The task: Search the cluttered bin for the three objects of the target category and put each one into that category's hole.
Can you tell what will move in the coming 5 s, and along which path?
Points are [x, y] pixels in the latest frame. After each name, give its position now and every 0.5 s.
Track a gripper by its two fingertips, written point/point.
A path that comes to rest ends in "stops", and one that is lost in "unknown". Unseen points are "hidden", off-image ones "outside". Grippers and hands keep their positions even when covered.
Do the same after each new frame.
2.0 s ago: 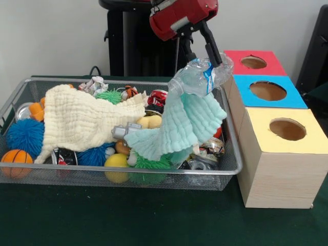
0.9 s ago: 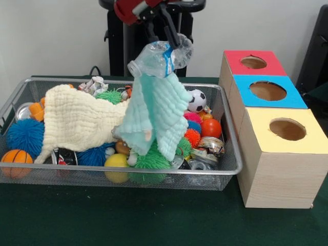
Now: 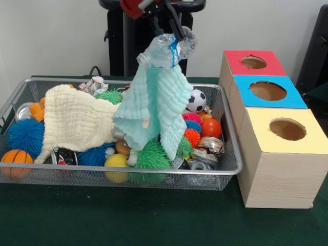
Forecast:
clear plastic bottle: [168, 49] [182, 49] [211, 52] [231, 62] [240, 69] [247, 73] [256, 73] [267, 72] [274, 74] [279, 79] [277, 85]
mint green cloth: [155, 103] [162, 99] [183, 105] [197, 115] [196, 120] [197, 122] [201, 122] [208, 120] [211, 120] [213, 122] [212, 124]
robot gripper: [161, 38]/[181, 39] [175, 37]/[196, 38] [202, 42]/[224, 40] [221, 54]/[243, 51] [229, 62]/[250, 58] [235, 66]/[257, 62] [245, 66]/[266, 62] [256, 65]/[277, 60] [263, 67]/[284, 62] [268, 72]/[290, 66] [265, 76]/[288, 71]

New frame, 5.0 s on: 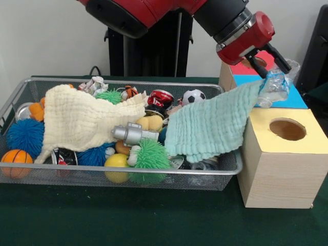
clear plastic bottle: [277, 85] [262, 87] [262, 89] [274, 90] [284, 83] [276, 81] [279, 82] [287, 79] [290, 73] [285, 70] [274, 72]
mint green cloth: [212, 124] [209, 127] [209, 127] [210, 126] [215, 120] [214, 120] [214, 120] [219, 114] [226, 107] stops
robot gripper: [265, 76]/[288, 71] [249, 79]/[271, 76] [250, 81]/[272, 79] [262, 82]/[284, 80] [273, 76]/[295, 73] [265, 74]/[287, 71] [267, 75]/[289, 72] [276, 72]/[297, 69] [278, 67]/[299, 63] [274, 64]/[294, 60] [263, 66]/[284, 64]

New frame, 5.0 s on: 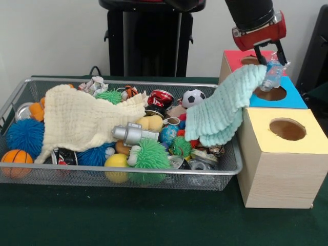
clear plastic bottle: [274, 72] [268, 76] [272, 82] [273, 85] hidden hidden hidden hidden hidden hidden hidden
robot gripper: [263, 66]/[284, 64] [257, 68]/[280, 68] [258, 72]/[286, 70] [261, 77]/[289, 74] [259, 75]/[288, 71] [247, 72]/[277, 70] [233, 85]/[264, 84] [218, 101]/[248, 103] [203, 115]/[232, 119] [190, 123]/[217, 129] [188, 128]/[213, 134]

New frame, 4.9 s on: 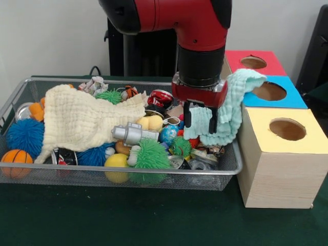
mint green cloth: [222, 110] [220, 108] [211, 118] [205, 121] [194, 121] [175, 124] [166, 127] [168, 128] [175, 128] [177, 125] [175, 125]
cream cloth: [85, 120] [85, 120] [85, 120] [85, 120] [84, 120] [78, 117] [74, 115] stops
silver toy robot: [135, 134] [135, 134] [135, 134] [135, 134] [131, 134] [105, 130] [85, 127] [85, 129] [97, 131] [105, 131] [109, 130]
yellow plush duck: [150, 123] [150, 123] [150, 123] [150, 123] [148, 123] [125, 123] [113, 126] [117, 129] [127, 128] [129, 120] [124, 107]
robot gripper: [188, 127]/[213, 133] [189, 132]/[213, 138] [191, 133]/[204, 137] [185, 135]/[195, 139] [164, 138]/[174, 142] [127, 141]/[138, 144] [104, 142]/[126, 144] [108, 147]/[134, 144] [125, 147]/[150, 144] [129, 138]/[154, 138] [122, 118]/[145, 120]

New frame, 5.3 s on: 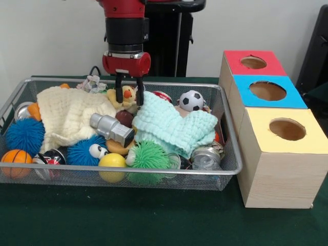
yellow plush duck: [121, 97] [124, 96] [127, 96] [125, 96] [122, 95] [124, 96] [128, 100] [133, 103] stops
robot gripper: [119, 103]/[140, 106] [124, 100]/[144, 103] [128, 101]/[148, 104] [126, 99]/[147, 102] [123, 96]/[144, 99] [124, 94]/[144, 97] [121, 95]/[142, 97] [111, 95]/[133, 98] [103, 94]/[125, 97] [86, 94]/[108, 97] [72, 97]/[94, 99]

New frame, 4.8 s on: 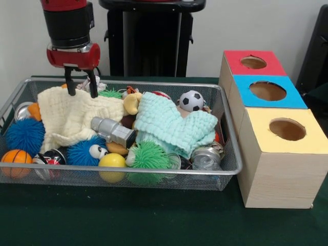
mint green cloth: [173, 126] [173, 126] [174, 126] [174, 126] [176, 127] [182, 130] [192, 134] [192, 136] [189, 131] [189, 131] [186, 129]
cream cloth: [76, 116] [77, 116] [80, 117] [82, 117] [94, 115] [129, 104] [165, 100] [169, 100] [153, 104] [150, 106] [140, 107]
silver toy robot: [113, 131] [113, 131] [114, 131] [114, 130] [121, 133] [130, 129] [148, 125] [152, 127] [146, 129] [145, 129] [139, 129]
yellow plush duck: [133, 103] [133, 103] [133, 103] [133, 102] [139, 103] [166, 103] [203, 108] [213, 112] [208, 110] [207, 109] [200, 106]
small soccer ball: [192, 102] [192, 102] [192, 102] [192, 102] [192, 102] [194, 100] [210, 95] [210, 95] [209, 95] [209, 96] [207, 98]
robot gripper: [72, 95]/[94, 97] [71, 100]/[93, 103] [77, 106]/[98, 107] [83, 107]/[93, 107] [102, 98]/[112, 103] [141, 89]/[153, 98] [178, 88]/[190, 98] [186, 87]/[197, 96] [162, 95]/[187, 98] [157, 100]/[181, 104] [139, 102]/[163, 105]

